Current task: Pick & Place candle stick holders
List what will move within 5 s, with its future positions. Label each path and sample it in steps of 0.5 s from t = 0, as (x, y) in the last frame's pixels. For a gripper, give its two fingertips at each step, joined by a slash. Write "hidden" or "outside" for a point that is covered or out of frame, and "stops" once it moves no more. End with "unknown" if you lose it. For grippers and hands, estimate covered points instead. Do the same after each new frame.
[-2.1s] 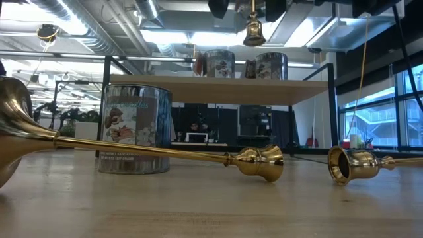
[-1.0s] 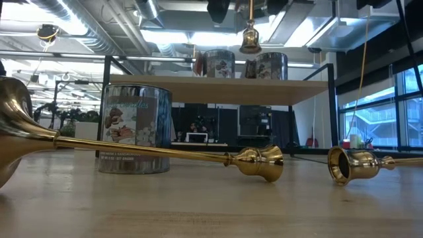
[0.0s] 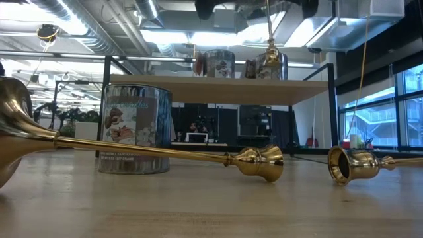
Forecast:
gold candlestick holder: (270, 33) (289, 36) (292, 38) (289, 39) (284, 38) stops
robot's right gripper: outside outside (284, 2)/(284, 3) (280, 19)/(280, 20) (273, 20)/(273, 21) (273, 20)/(273, 20) (273, 17)/(274, 20) (273, 16)/(274, 19) (273, 13)/(274, 22) (277, 5)/(279, 17) (287, 9)/(289, 21)

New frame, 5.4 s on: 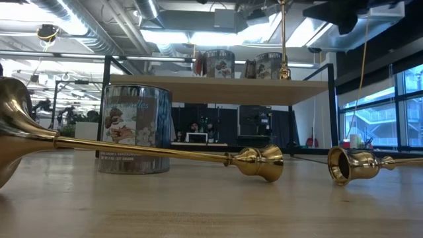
robot's left gripper: outside outside outside (183, 45)/(172, 3) (177, 7)/outside outside outside outside (223, 24)/outside (226, 59)/(223, 43) (316, 57)/(324, 41)
robot's right gripper: outside/(303, 14) outside outside/(351, 22) outside/(360, 11) outside/(368, 10) outside outside outside outside outside outside

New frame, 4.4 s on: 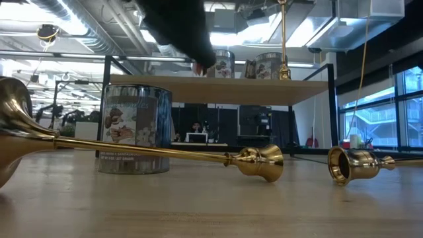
gold candlestick holder: (375, 165) (375, 165) (375, 165) (375, 165) (376, 165) (380, 164) (373, 161) (369, 159) (367, 158) (368, 157) (369, 137)
robot's left gripper: (214, 64)/(210, 50) (310, 43)/(318, 24) (343, 88)/(356, 75) (334, 92)/(348, 81) (334, 92)/(349, 80) (330, 95)/(345, 82) stops
robot's right gripper: outside outside outside outside outside outside outside outside outside/(413, 150) outside outside

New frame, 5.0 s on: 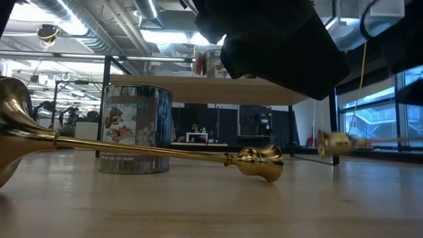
gold candlestick holder: (370, 141) (358, 73) (320, 20) (335, 5) (358, 6) (365, 3) (345, 2) hidden hidden hidden hidden
robot's left gripper: (329, 95)/(342, 84) outside outside outside outside/(269, 9) (272, 2)/(272, 5) (279, 27)/(279, 27) outside outside outside outside
robot's right gripper: outside outside (360, 34)/(359, 35) (314, 8)/(313, 10) (311, 0)/(310, 2) (315, 4)/(314, 5) outside outside outside outside outside

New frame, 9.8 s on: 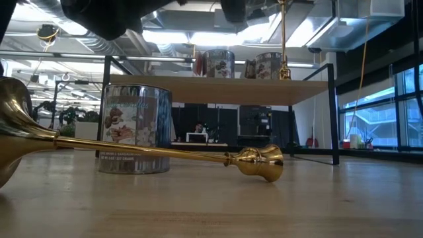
gold candlestick holder: hidden hidden (270, 7) (270, 7) (271, 8) (270, 7) (270, 7) (269, 7) (267, 8) (251, 13) (236, 18)

